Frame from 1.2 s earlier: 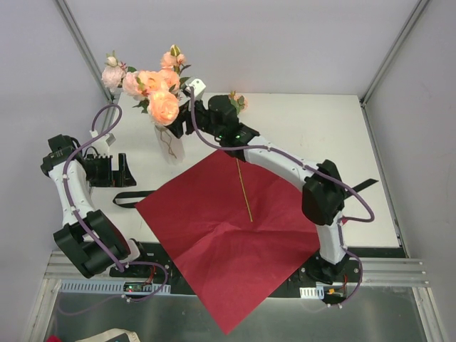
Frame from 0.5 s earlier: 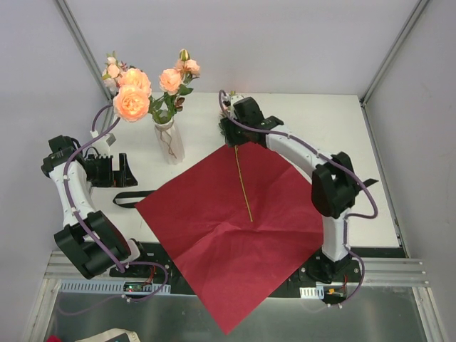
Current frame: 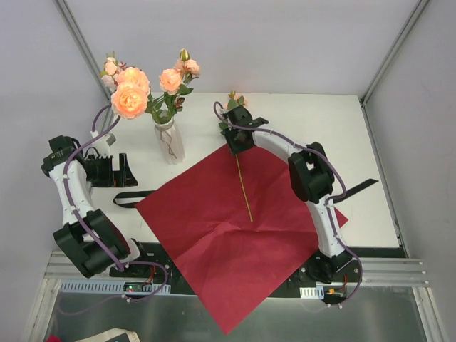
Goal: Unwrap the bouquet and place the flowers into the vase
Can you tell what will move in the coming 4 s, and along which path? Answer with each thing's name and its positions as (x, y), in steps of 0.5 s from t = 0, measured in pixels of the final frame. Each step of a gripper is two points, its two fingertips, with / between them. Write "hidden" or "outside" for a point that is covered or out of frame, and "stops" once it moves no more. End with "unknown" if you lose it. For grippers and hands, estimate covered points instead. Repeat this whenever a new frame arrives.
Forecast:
long-stemmed peach rose: (237, 144) (235, 144) (233, 141) (219, 105) (189, 53) (166, 49) (164, 62) (165, 76) (168, 94)
robot's right gripper: (233, 153)/(241, 150) (232, 148)/(236, 146) (235, 148)/(235, 147) (222, 100)/(223, 100) (178, 58)/(178, 58) (163, 50)/(163, 50) (161, 66)/(161, 66) (156, 85)/(160, 81) (174, 130)/(195, 114)

